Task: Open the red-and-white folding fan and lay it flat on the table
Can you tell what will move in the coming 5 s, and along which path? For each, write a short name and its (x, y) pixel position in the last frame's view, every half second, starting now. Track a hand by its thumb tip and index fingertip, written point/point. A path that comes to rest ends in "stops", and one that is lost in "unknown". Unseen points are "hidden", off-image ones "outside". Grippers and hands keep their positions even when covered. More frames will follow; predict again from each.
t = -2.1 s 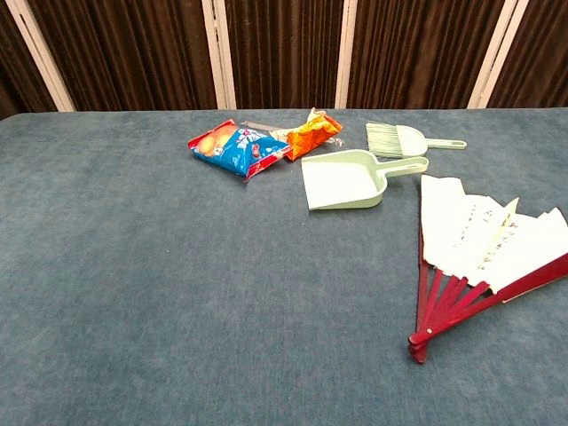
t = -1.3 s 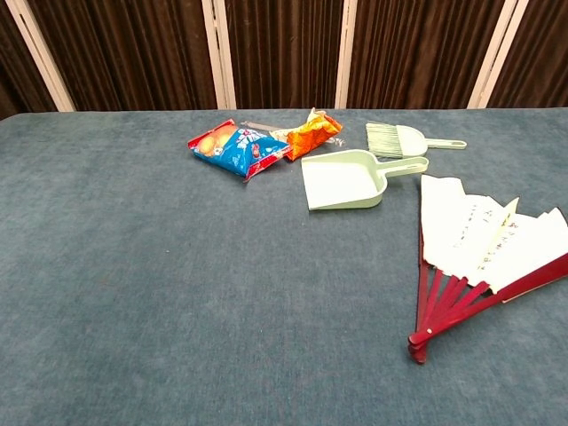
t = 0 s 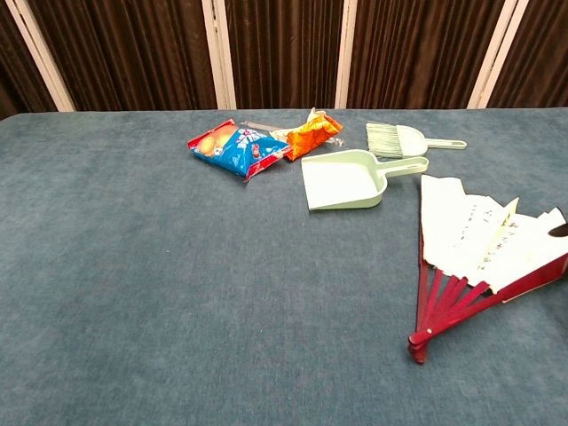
red-and-white folding fan: (479, 255) (479, 255) (479, 255) (479, 255) (478, 256) (483, 264) (481, 254) (468, 198) (446, 140) (400, 101) (388, 81)
right robot hand: (566, 312)/(564, 272) (564, 318)/(528, 276) (548, 320)/(512, 281) (524, 323)/(494, 289) (509, 320)/(490, 295) (511, 317)/(509, 299) (506, 292)/(511, 277) (474, 214)/(483, 201) (430, 130)/(440, 118) (390, 69)/(400, 55) (376, 51)/(387, 37)

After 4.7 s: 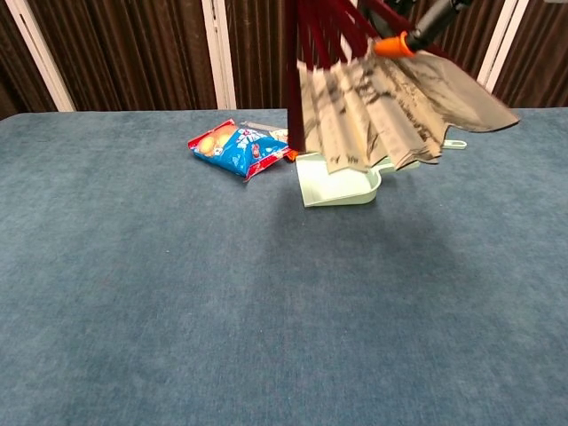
red-and-white folding fan: (377, 89) (395, 75) (293, 60) (248, 71) (248, 73) (245, 73) (240, 73) (237, 52) (255, 40) (277, 57) (317, 77)
left robot hand: outside outside (3, 146)/(23, 62) (73, 171)/(100, 105) (106, 152)/(130, 96) (134, 147)/(152, 99) (154, 138)/(167, 99) (140, 119)/(134, 93) (112, 91)/(76, 73) (95, 71)/(47, 55) (102, 54)/(59, 46)
right robot hand: (376, 48)/(387, 34) (376, 52)/(387, 39) (284, 9)/(294, 0) (230, 26)/(241, 12) (227, 26)/(240, 12) (221, 22)/(233, 9) (221, 17)/(233, 5) (251, 7)/(263, 1) (317, 2)/(328, 0) (376, 8)/(387, 1) (395, 19)/(413, 5)

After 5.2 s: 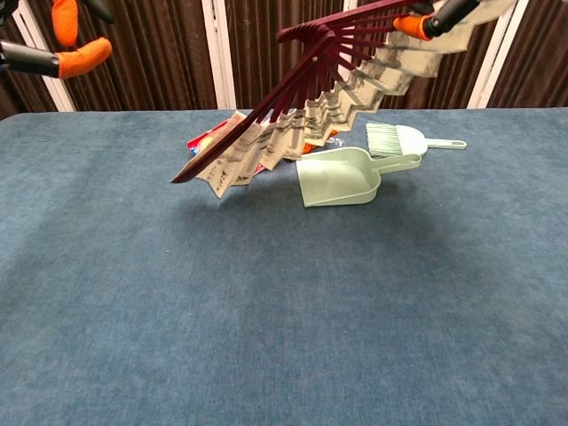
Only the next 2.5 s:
red-and-white folding fan: (339, 84) (371, 109) (435, 156) (441, 204) (439, 209) (439, 209)
left robot hand: (107, 45)/(67, 43) (86, 15)/(58, 26) outside outside outside outside
right robot hand: (396, 23)/(420, 8) (438, 67)/(456, 54) (556, 124)/(559, 99) outside outside outside

